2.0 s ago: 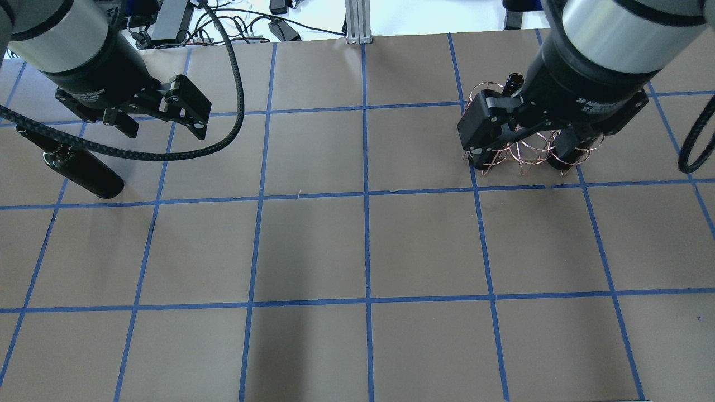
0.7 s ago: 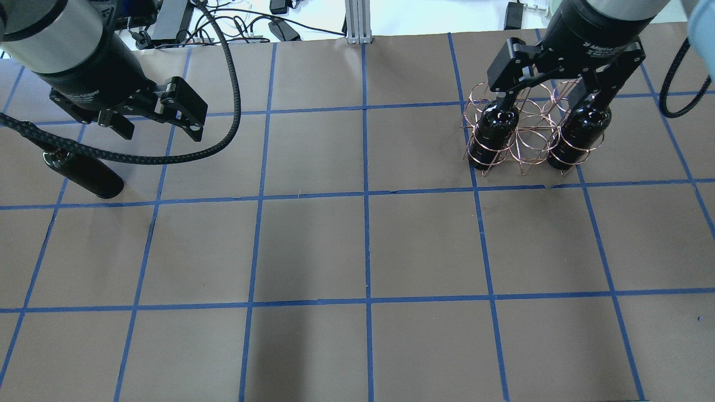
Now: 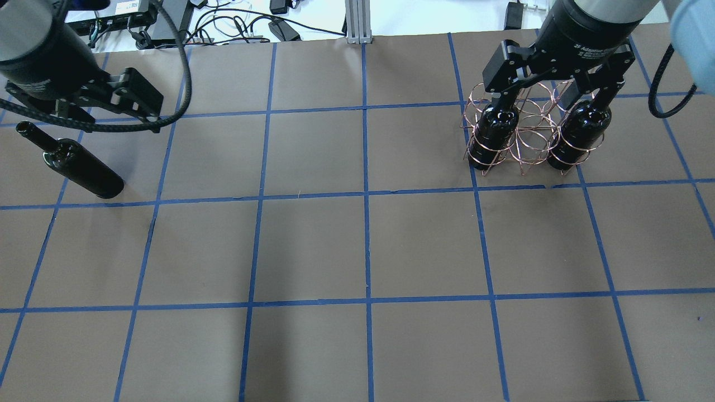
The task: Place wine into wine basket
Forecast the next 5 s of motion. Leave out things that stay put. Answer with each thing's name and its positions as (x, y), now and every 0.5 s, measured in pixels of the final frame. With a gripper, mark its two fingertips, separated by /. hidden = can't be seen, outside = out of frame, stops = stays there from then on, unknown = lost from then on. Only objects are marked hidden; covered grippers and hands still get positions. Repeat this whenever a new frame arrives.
dark wine bottle: (79, 166) (79, 166) (79, 166) (79, 166) (79, 166) (79, 166) (79, 166) (79, 166) (88, 165) (140, 151) (201, 142)
robot's left gripper: (93, 128)/(154, 128) (1, 129)/(57, 133) outside/(27, 132) outside/(28, 133) (6, 123)/(47, 130) (21, 127)/(54, 132) (28, 130)/(53, 133) (36, 132)/(49, 134) (40, 131)/(53, 132) (87, 104)/(102, 105) (165, 102)/(181, 102)
robot's right gripper: (496, 105)/(561, 105) (497, 110)/(561, 109) (504, 106)/(568, 103) (499, 111)/(561, 108) (492, 107)/(552, 105) (490, 111)/(549, 108) (484, 117)/(543, 113) (466, 118)/(526, 115) (460, 122)/(519, 118) stops

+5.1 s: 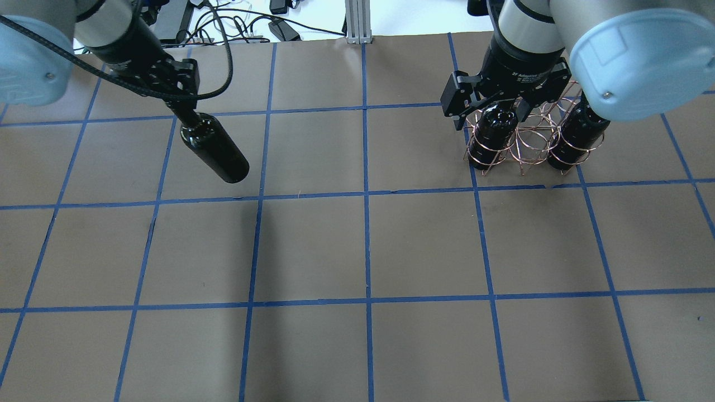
dark wine bottle: (212, 144) (275, 186) (293, 221) (290, 236) (295, 243) (299, 248) (299, 252) (298, 252) (298, 252) hidden hidden
robot's left gripper: (175, 104)/(191, 104) (251, 148)/(268, 147) (274, 187)/(290, 187) (271, 201)/(288, 201) (278, 209)/(294, 210) (281, 212)/(297, 212) (269, 208)/(304, 209) (240, 178)/(293, 177) (162, 134)/(215, 134) (104, 129)/(156, 127) (81, 129)/(133, 129)
robot's right gripper: (458, 125)/(517, 117) (460, 125)/(520, 118) (463, 122)/(523, 114) (462, 122)/(522, 114) (462, 121)/(522, 114) (462, 122)/(522, 114) (461, 123)/(520, 116) (435, 127)/(496, 125) (373, 155)/(436, 157) (300, 199)/(361, 202) (256, 228)/(311, 232)

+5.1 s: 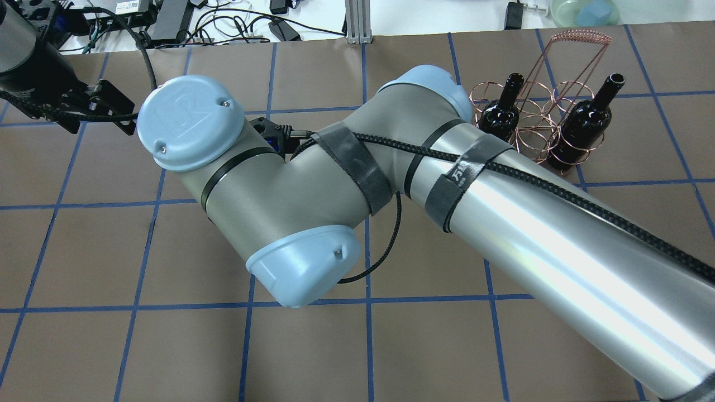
robot's right gripper: (255, 230)/(310, 233) (261, 243)/(309, 246) (275, 246)/(294, 247) (279, 245)/(288, 245) (264, 237)/(301, 238) (270, 232)/(306, 233) (285, 233)/(294, 233) (287, 233)/(292, 233) (272, 231)/(309, 232) (272, 234)/(311, 234) (284, 236)/(302, 236)

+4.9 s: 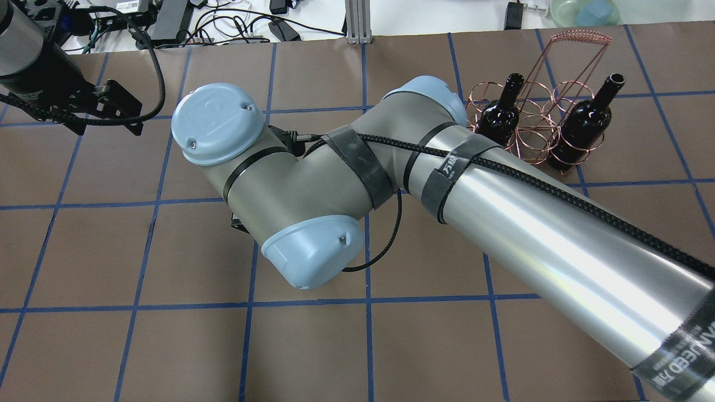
dark wine bottle: hidden hidden (431, 205) (534, 163) (572, 114) (564, 107) (557, 99) (556, 95) (556, 97) (557, 104) (554, 109)
robot's left gripper: (86, 131)/(139, 130) (87, 132)/(139, 131) (91, 130)/(144, 129) (123, 123)/(178, 123) (145, 123)/(202, 123) (147, 125)/(203, 126) (146, 132)/(203, 134) (148, 138)/(204, 140) stops
robot's right gripper: (284, 237)/(302, 236) (304, 211)/(323, 211) (425, 170)/(446, 168) (555, 125)/(574, 119) (588, 67)/(606, 60) (579, 47)/(596, 39) (566, 57)/(580, 48) (570, 63)/(584, 54) (572, 62)/(587, 54) (572, 69)/(587, 61) (570, 73)/(584, 64)

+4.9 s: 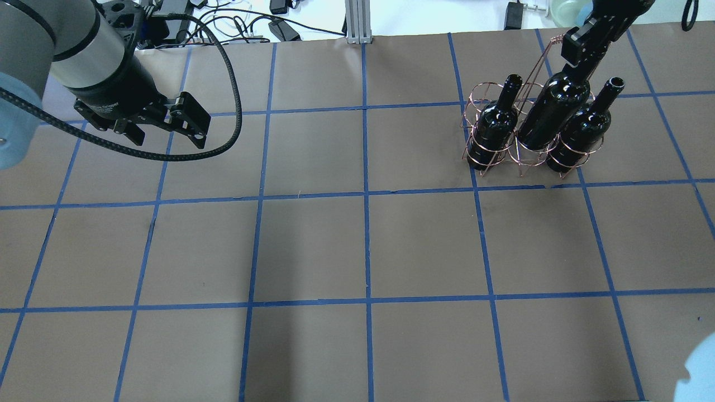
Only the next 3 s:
dark wine bottle: (555, 107) (546, 120) (542, 128) (540, 134) stops
robot's right gripper: (571, 72)/(585, 63) (565, 79)/(579, 70) (557, 88)/(574, 77) (560, 86)/(589, 69) (556, 98)/(609, 84) (483, 126)/(547, 121) (471, 129)/(530, 126)

